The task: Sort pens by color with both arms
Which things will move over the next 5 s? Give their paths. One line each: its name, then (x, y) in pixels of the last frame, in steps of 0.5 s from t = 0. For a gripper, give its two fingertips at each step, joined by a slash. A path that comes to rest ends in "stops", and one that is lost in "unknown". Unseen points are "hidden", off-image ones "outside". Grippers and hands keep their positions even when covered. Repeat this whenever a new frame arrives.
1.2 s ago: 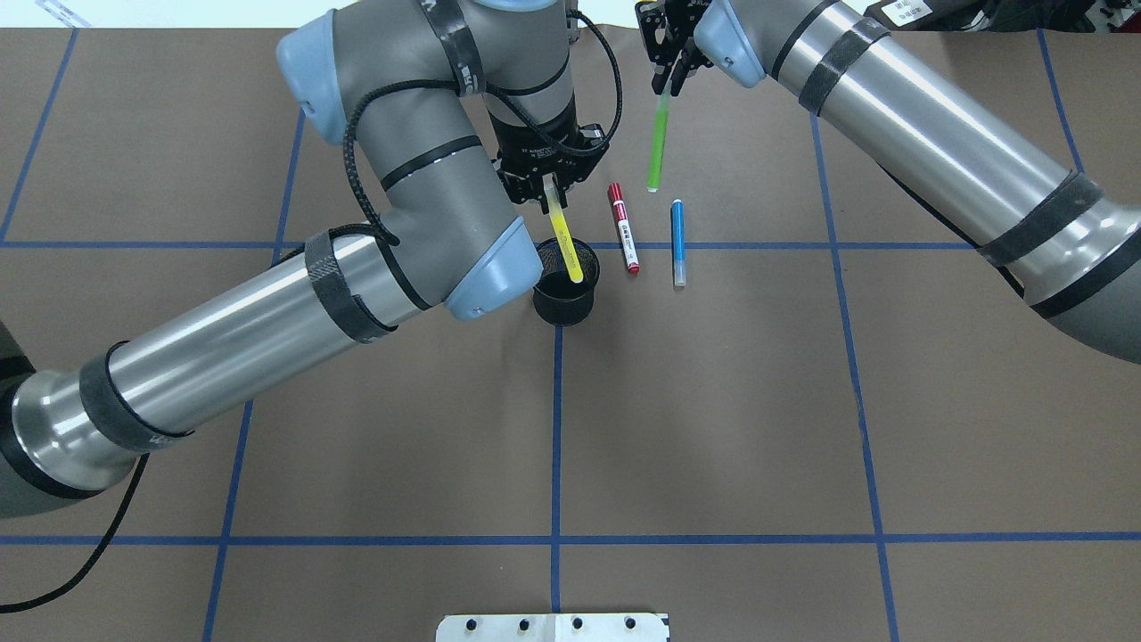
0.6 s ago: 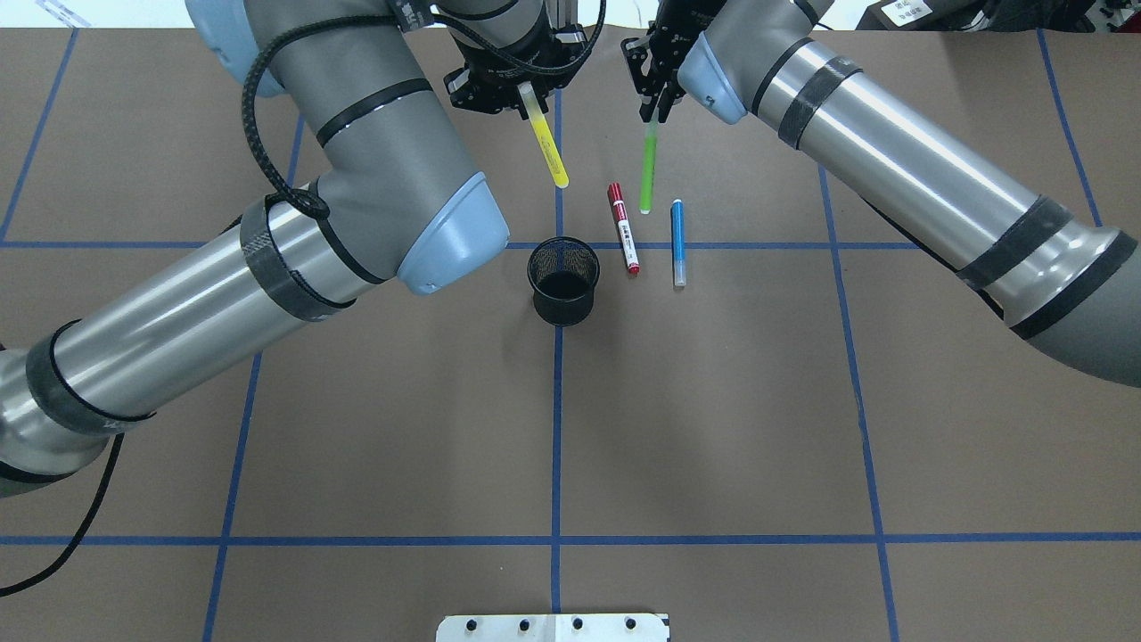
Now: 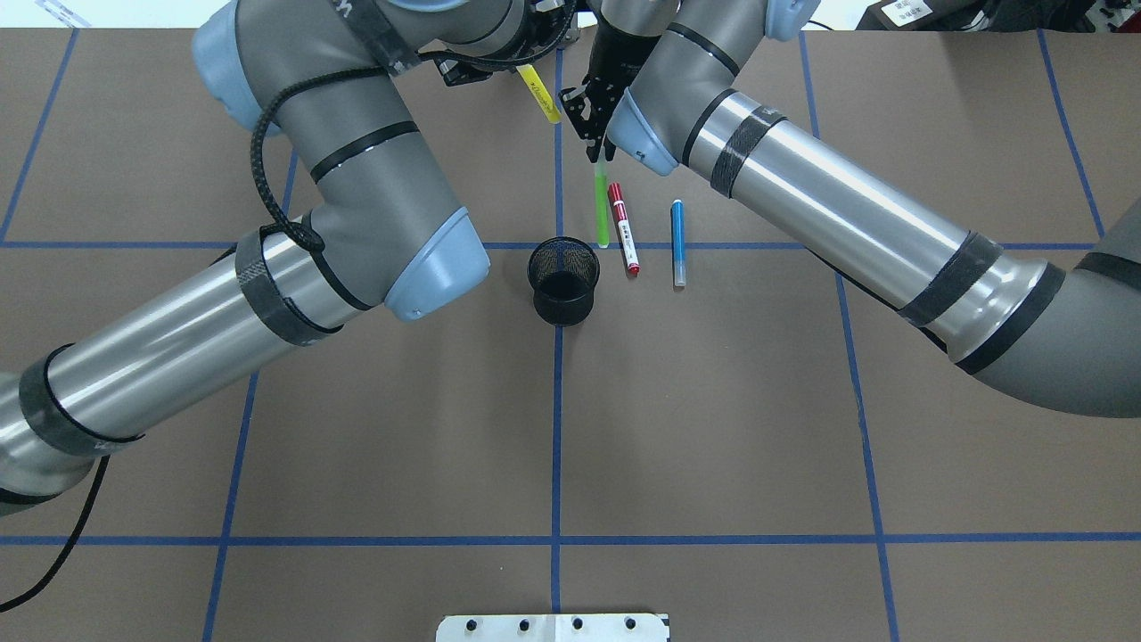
yellow highlighter pen: (533, 82) (512, 82) (493, 75) (473, 68) hidden hidden hidden (513, 207) stops
green highlighter pen: (601, 200) (593, 213) (576, 217) (559, 221) stops
robot's left gripper: (513, 63)/(526, 56) (495, 71)/(507, 64) (466, 61)/(477, 53) (455, 66)/(465, 57) (473, 121)/(482, 112) (477, 135)/(489, 123) (470, 136)/(519, 88) (443, 66)/(509, 28) (288, 37)/(367, 19) outside outside
robot's right gripper: (594, 159)/(605, 158) (584, 169)/(598, 167) (586, 163)/(626, 159) (652, 122)/(699, 124) (705, 93)/(768, 97) (757, 94)/(822, 97) (781, 92)/(851, 95) (794, 99)/(865, 101) (975, 86)/(1052, 95) outside outside

